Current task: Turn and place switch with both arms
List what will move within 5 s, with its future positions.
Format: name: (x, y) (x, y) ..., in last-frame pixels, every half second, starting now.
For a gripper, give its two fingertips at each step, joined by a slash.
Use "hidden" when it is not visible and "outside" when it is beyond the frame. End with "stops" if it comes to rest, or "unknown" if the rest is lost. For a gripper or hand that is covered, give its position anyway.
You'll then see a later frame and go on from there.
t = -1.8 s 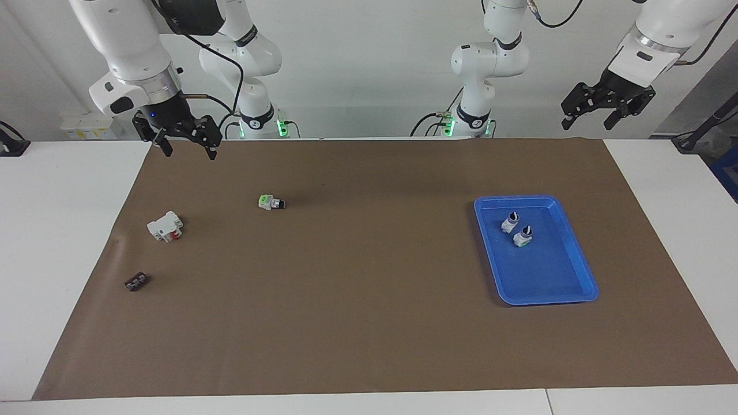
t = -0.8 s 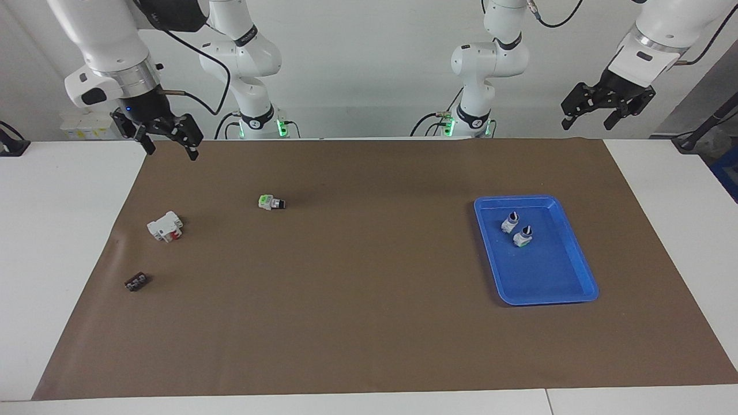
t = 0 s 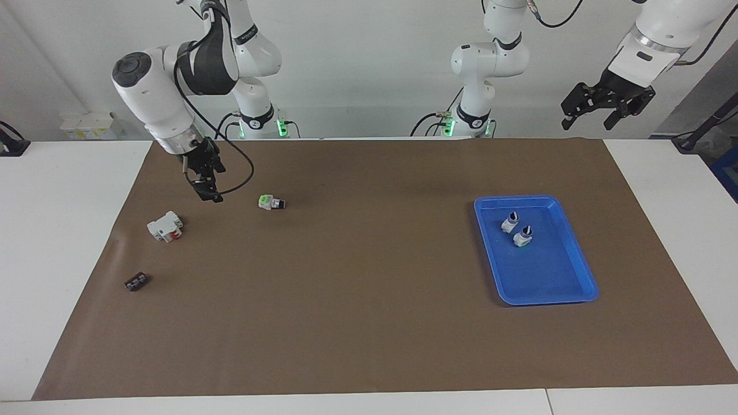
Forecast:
white and green selector switch with black knob: (271, 203) (271, 203) (271, 203) (271, 203) (272, 202) (274, 200) (290, 186) (332, 159) (374, 133) (400, 127) (401, 127)
robot's left gripper: (568, 126)/(608, 126) (568, 126)/(608, 126) (568, 126)/(608, 126) (568, 126)/(608, 126) (568, 127)/(607, 126) (567, 126)/(607, 125) (565, 129)/(603, 129) (528, 131)/(562, 135) (457, 126)/(483, 130) (423, 119)/(441, 118) (419, 120)/(433, 119)
robot's right gripper: (223, 173)/(220, 200) (255, 178)/(250, 205) (264, 181)/(258, 208) (270, 184)/(264, 209) (270, 187)/(264, 208) (270, 196)/(267, 206) (281, 185)/(283, 197) (315, 159)/(318, 170) (370, 135)/(374, 147) (392, 131)/(397, 143) (393, 130)/(399, 142)

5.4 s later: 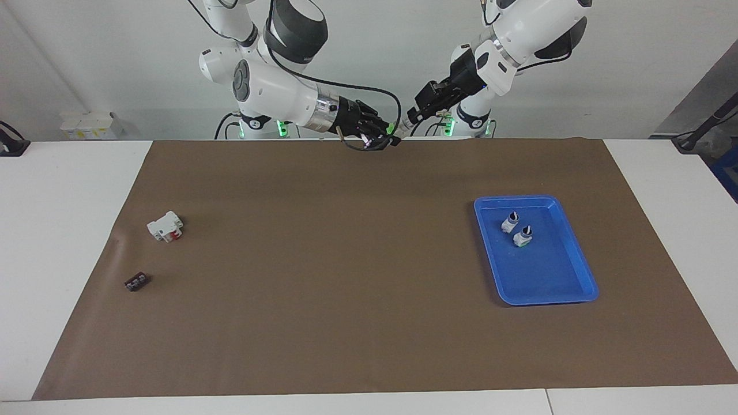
white and green selector switch with black knob: (401, 127) (401, 127) (401, 127) (401, 127) (401, 127) (400, 129) (401, 135) (403, 138) (404, 138) (404, 138) (423, 155)
robot's left gripper: (411, 117)/(424, 116) (410, 116)/(417, 115) (411, 118)/(417, 118) (413, 119)/(416, 119) (413, 119)/(415, 118) (413, 122)/(413, 119) (415, 127)/(413, 124) (418, 131)/(416, 128) (419, 131)/(416, 128) (419, 131)/(416, 128) (438, 143)/(435, 140)

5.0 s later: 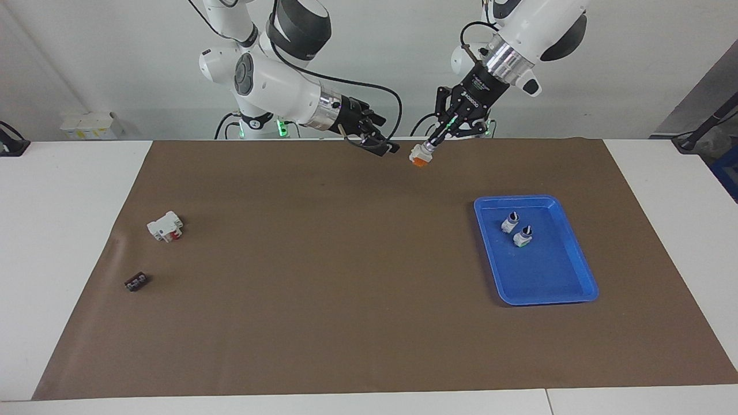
white and green selector switch with black knob: (422, 154) (442, 166) (469, 173) (496, 181) (522, 200) (546, 231) (561, 252) (546, 255) (537, 253) stops
robot's left gripper: (437, 143)/(434, 140) (457, 155)/(455, 152) (470, 159)/(468, 156) (501, 165)/(501, 164) (532, 185)/(535, 184) (553, 222)/(557, 222) (566, 242)/(570, 243) (552, 248)/(556, 249) (538, 244)/(543, 246) (535, 233)/(566, 244) (544, 198)/(583, 207)
robot's right gripper: (385, 124)/(397, 148) (351, 131)/(370, 148) (287, 157)/(315, 165) (205, 167)/(243, 172) (142, 147)/(182, 154) (148, 148)/(190, 153) (152, 143)/(194, 147) (156, 144)/(198, 148) (156, 145)/(198, 148) (149, 145)/(191, 150) (147, 145)/(189, 150)

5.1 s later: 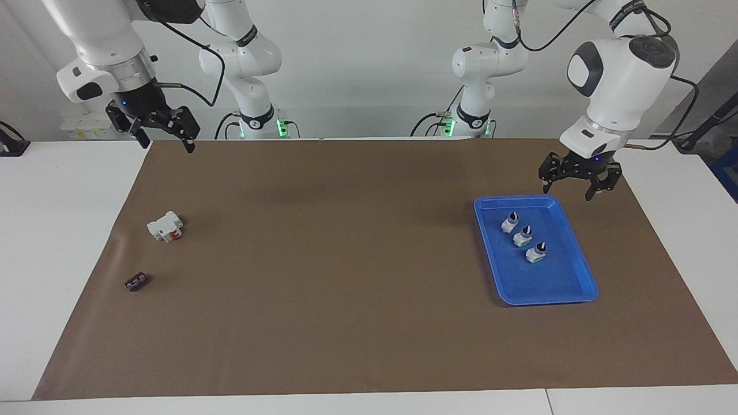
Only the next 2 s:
robot's left gripper: (548, 192)/(587, 199) (558, 159)/(600, 166) (566, 137)/(609, 144) (560, 131)/(601, 136) (557, 128)/(598, 132)

